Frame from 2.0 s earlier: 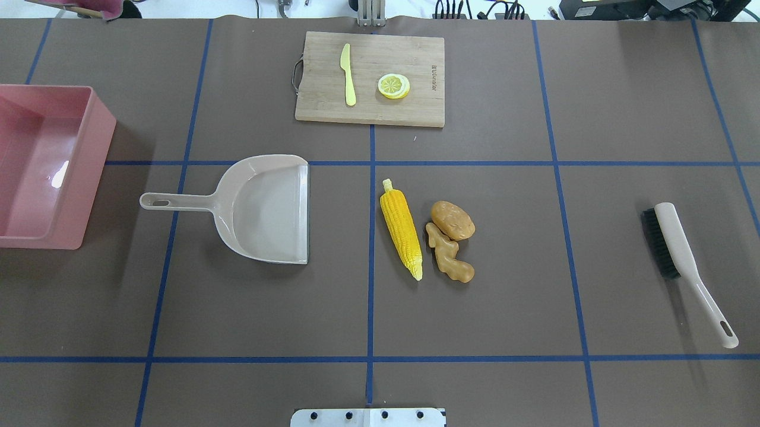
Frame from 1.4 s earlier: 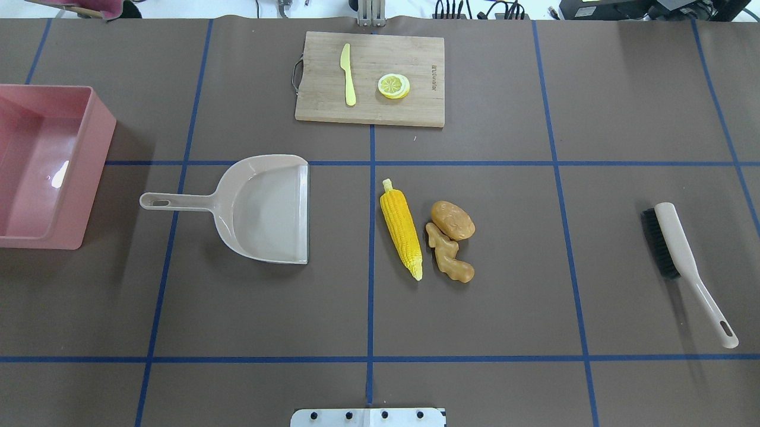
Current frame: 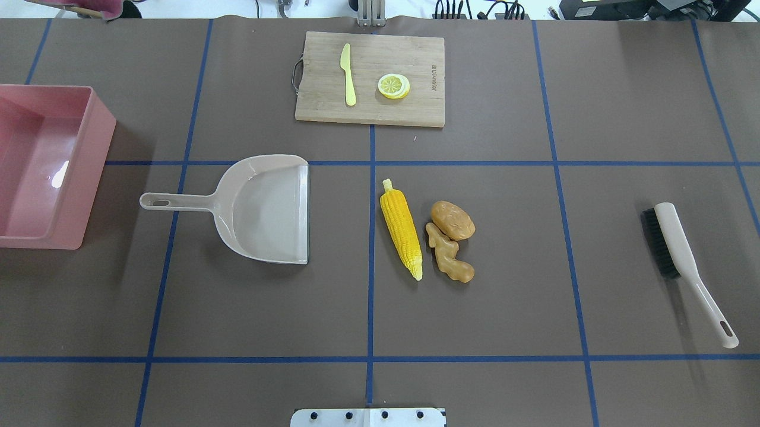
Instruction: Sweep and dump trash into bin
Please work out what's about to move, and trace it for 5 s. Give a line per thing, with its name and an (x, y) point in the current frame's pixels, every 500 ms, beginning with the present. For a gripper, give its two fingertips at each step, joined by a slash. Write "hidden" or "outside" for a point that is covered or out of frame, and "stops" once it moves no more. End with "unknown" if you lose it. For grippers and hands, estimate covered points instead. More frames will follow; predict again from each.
robot's left gripper: outside outside outside outside/(9, 151) (43, 169)/(74, 204) (101, 200)/(119, 245) (152, 193)/(159, 236) (166, 197)/(168, 240) (164, 185)/(161, 229) (172, 177)/(170, 219) (174, 185)/(172, 222)
robot's right gripper: outside outside outside outside (732, 295)/outside (712, 322)/(759, 321) (700, 322)/(745, 319) (696, 319)/(730, 317) (689, 317)/(718, 315) (691, 318)/(709, 317) (683, 308)/(696, 307)

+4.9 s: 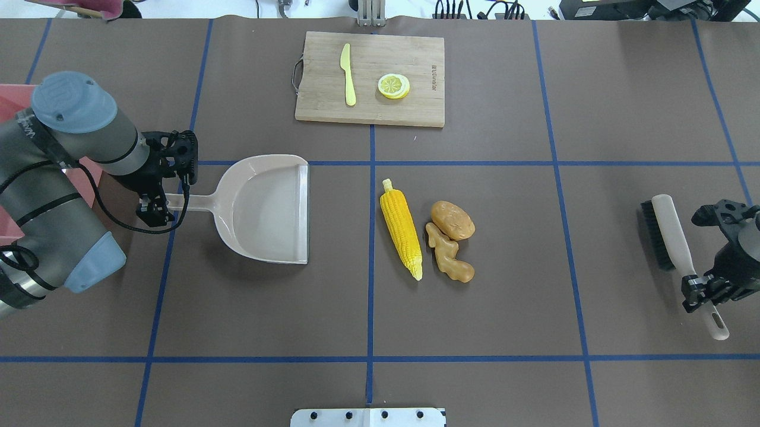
beige dustpan: (252, 208) (252, 205) (255, 193) (281, 201) (306, 211) (324, 229) (334, 237) stops
hand brush with black bristles: (679, 255) (687, 229) (696, 202) (702, 190) (705, 182) (695, 191) (673, 206) (638, 227) (584, 224) (551, 223) (534, 240)
robot's left gripper: (174, 183)/(172, 221) (175, 211)/(175, 211) (174, 200)/(174, 201) (186, 188)/(186, 189) (229, 213)/(229, 214) (252, 232)/(252, 233) (258, 231)/(258, 232) stops
robot's right gripper: (685, 311)/(698, 310) (687, 286)/(699, 285) (693, 257)/(706, 257) (709, 233)/(722, 235) (697, 240)/(707, 243) (692, 250)/(701, 254) (681, 264)/(688, 266) (650, 288)/(658, 289) (592, 283)/(602, 285) (544, 279)/(555, 282) (509, 281)/(519, 283)

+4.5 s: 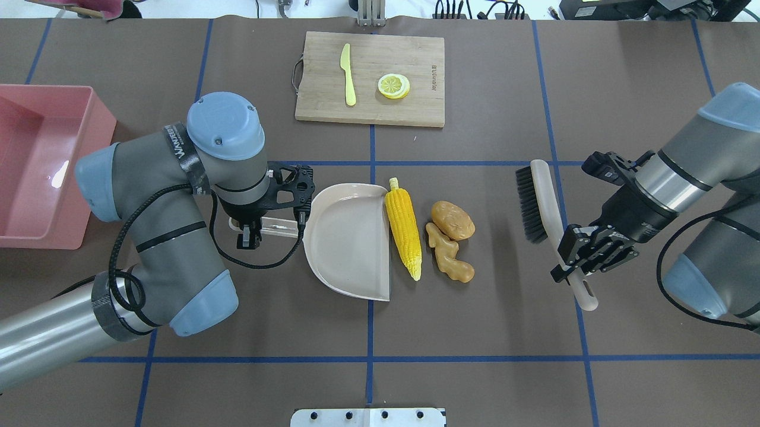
hand brush with black bristles: (551, 223) (534, 240) (516, 258) (493, 265) (465, 265) (437, 265) (411, 265) (395, 270) (384, 273) (415, 249) (447, 212)
yellow corn cob: (404, 229) (404, 229) (404, 229) (400, 229) (394, 229) (388, 229) (371, 226) (358, 222) (346, 218) stops
brown potato: (452, 219) (452, 219) (452, 219) (445, 214) (430, 205) (416, 195) (408, 191) (402, 192) stops
tan ginger root: (448, 255) (448, 255) (448, 255) (439, 256) (423, 258) (407, 259) (382, 257) (365, 257) (351, 257) stops
robot's right gripper: (544, 279)/(555, 282) (509, 281)/(519, 283) (518, 305)/(526, 306) (509, 332)/(518, 332) (474, 328)/(483, 328) (435, 321)/(445, 321) (396, 321)/(406, 322) (368, 328)/(379, 329) (372, 332)/(384, 334) (408, 304)/(419, 307) (448, 258)/(458, 261)

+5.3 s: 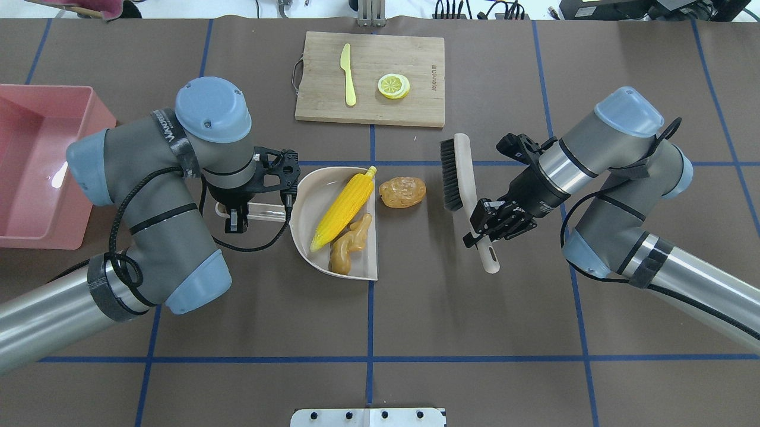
beige dustpan: (323, 221) (323, 218) (325, 215) (327, 213) (327, 210) (329, 206) (331, 199) (331, 194) (331, 192) (327, 189) (325, 187)
hand brush with black bristles: (464, 192) (460, 189) (444, 208) (424, 226) (404, 241) (390, 247) (397, 236) (409, 215) (415, 206) (424, 200) (416, 206)
yellow corn cob: (343, 209) (342, 206) (344, 202) (343, 198) (340, 194) (341, 188) (342, 182) (341, 177) (339, 174) (335, 172) (333, 171)
brown potato: (403, 192) (403, 192) (397, 194) (385, 200) (371, 206) (366, 194) (372, 189) (379, 183) (383, 180) (382, 176) (379, 174)
tan ginger root: (349, 244) (348, 242) (350, 238) (349, 235) (346, 233) (348, 227) (350, 221) (351, 214) (351, 211) (348, 206) (347, 205)
robot's left gripper: (245, 220)/(245, 221) (245, 218)/(245, 219) (249, 216)/(249, 217) (248, 213)/(248, 214) (248, 212)/(248, 213) (253, 208)/(253, 209) stops
robot's right gripper: (462, 246)/(472, 248) (460, 242)/(469, 243) (445, 261)/(454, 262) (425, 278)/(435, 279) (402, 296)/(412, 297) (381, 303)/(392, 304) (378, 302)/(389, 305) (395, 267)/(407, 271) (402, 254)/(413, 258) (409, 251)/(420, 255) (411, 252)/(422, 255)

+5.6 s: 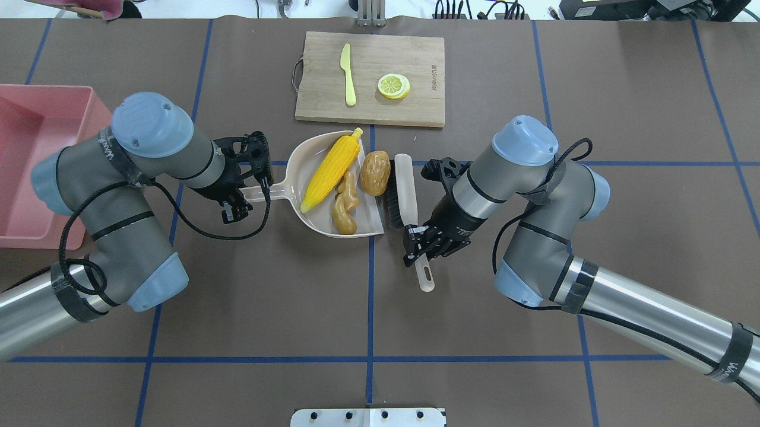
beige dustpan: (324, 185) (323, 184) (323, 181) (322, 177) (321, 173) (321, 170) (322, 168) (324, 170) (327, 184) (331, 192) (331, 193)
hand brush with black bristles: (406, 212) (394, 208) (387, 220) (380, 233) (380, 239) (396, 232) (408, 224) (426, 206) (463, 176) (484, 171) (482, 176)
yellow corn cob: (331, 170) (330, 167) (331, 162) (331, 157) (330, 153) (330, 150) (330, 149) (330, 151) (334, 164) (338, 172) (338, 174)
brown potato: (375, 173) (367, 171) (364, 168) (363, 164) (362, 161) (371, 157) (399, 161) (429, 161) (432, 158) stops
tan ginger root: (346, 203) (344, 202) (341, 198) (338, 194) (337, 190) (340, 187) (341, 184) (340, 186) (344, 198) (347, 206) (347, 207)
robot's left gripper: (249, 204)/(249, 205) (249, 200)/(249, 201) (252, 197)/(252, 198) (252, 195)/(252, 196) (252, 194)/(252, 195) (253, 193)/(253, 194) (254, 193)/(254, 194) (252, 194)/(253, 194) (257, 206)/(257, 207) (261, 216)/(261, 216) (260, 215)/(260, 216)
robot's right gripper: (403, 265)/(413, 266) (380, 260)/(392, 261) (370, 281)/(382, 281) (369, 296)/(382, 295) (373, 296)/(386, 296) (390, 290)/(403, 290) (403, 281)/(417, 281) (417, 262)/(430, 262) (464, 222)/(475, 223) (486, 225)/(497, 226) (485, 230)/(495, 230)

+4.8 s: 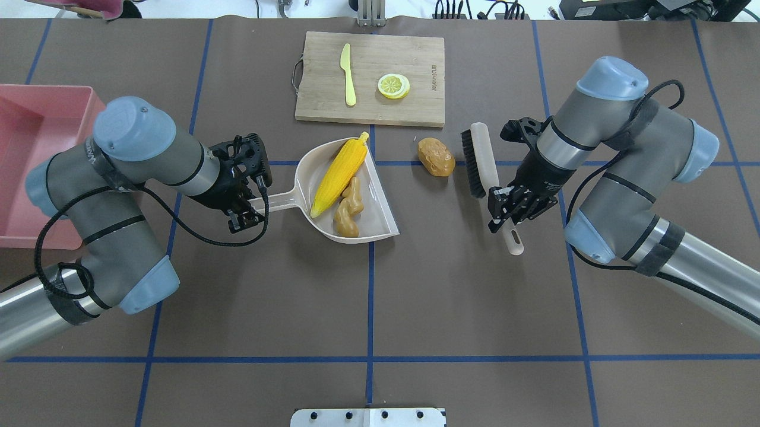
beige dustpan: (332, 193) (329, 191) (326, 186) (335, 181) (346, 176) (348, 174) (347, 174) (347, 173) (346, 166) (345, 162) (344, 155)
hand brush with black bristles: (488, 179) (476, 172) (470, 170) (461, 180) (447, 191) (426, 204) (406, 213) (404, 211) (411, 194) (414, 185) (425, 177)
yellow corn cob: (340, 174) (335, 172) (332, 167) (340, 163) (350, 158) (353, 157) (353, 157) (352, 155) (351, 149) (350, 143) (349, 135)
brown potato: (436, 157) (435, 157) (433, 158) (426, 162) (413, 167) (391, 166) (367, 165) (365, 163) (369, 153) (367, 148) (365, 140)
tan ginger root: (349, 208) (345, 205) (341, 201) (350, 195) (361, 189) (362, 188) (359, 189) (361, 187) (364, 181) (362, 178) (360, 172)
robot's left gripper: (261, 216)/(261, 216) (258, 215)/(258, 216) (256, 210)/(256, 210) (263, 206)/(263, 206) (280, 198)/(280, 199) (280, 196)/(281, 196) (280, 197)/(280, 198) (280, 193)/(280, 193) (278, 187)/(278, 188) (276, 183)/(276, 184) (272, 172)/(272, 173)
robot's right gripper: (488, 232)/(499, 232) (478, 224)/(489, 223) (475, 222)/(485, 221) (468, 233)/(478, 232) (452, 245)/(462, 244) (424, 260)/(435, 258) (405, 272)/(417, 271) (409, 262)/(421, 261) (412, 247)/(424, 246) (414, 240)/(427, 239) (445, 227)/(458, 226)

